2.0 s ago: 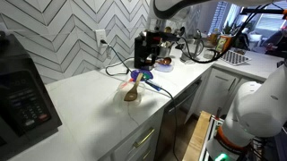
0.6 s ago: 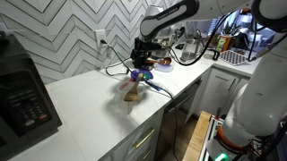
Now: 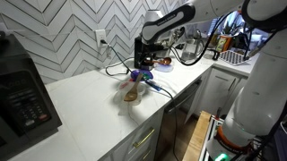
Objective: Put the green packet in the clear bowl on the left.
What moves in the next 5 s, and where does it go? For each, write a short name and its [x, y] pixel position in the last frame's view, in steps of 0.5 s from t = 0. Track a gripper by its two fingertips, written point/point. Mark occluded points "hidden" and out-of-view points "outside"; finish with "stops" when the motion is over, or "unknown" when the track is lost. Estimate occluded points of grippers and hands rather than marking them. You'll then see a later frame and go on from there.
green packet: [146, 76] [146, 76] [146, 76] [146, 76] [146, 76] [146, 76] [148, 73] [152, 66] [154, 65] [151, 67] [150, 68]
gripper: [150, 64]/[140, 66] [153, 70]/[144, 73] [146, 75]/[140, 75] [145, 72]/[138, 73] [143, 72]/[136, 73] [142, 73]/[141, 73] [142, 70]/[142, 70] [150, 60]/[150, 60] [151, 59]/[151, 59] [146, 62]/[145, 62] [145, 61]/[144, 61]

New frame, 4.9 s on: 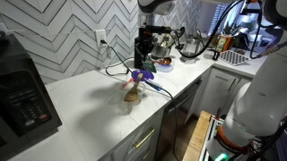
green packet: [150, 67] [151, 71] [150, 74] [142, 80] [135, 85] [130, 85] [127, 84] [124, 83] [124, 83] [126, 84] [127, 84]
gripper: [145, 61]/[145, 61] [147, 62]/[146, 62] [147, 64]/[147, 64] [139, 70]/[139, 70] [134, 75]/[134, 75] [129, 73]/[129, 73] [125, 74]/[125, 74] [123, 73]/[122, 73] [122, 75]/[122, 75] [124, 76]/[123, 76] [125, 74]/[125, 74]

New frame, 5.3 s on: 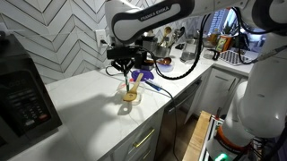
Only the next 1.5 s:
gripper: [126, 75]/[126, 75] [126, 78]/[126, 78] [127, 82]/[127, 82] [129, 83]/[125, 84]

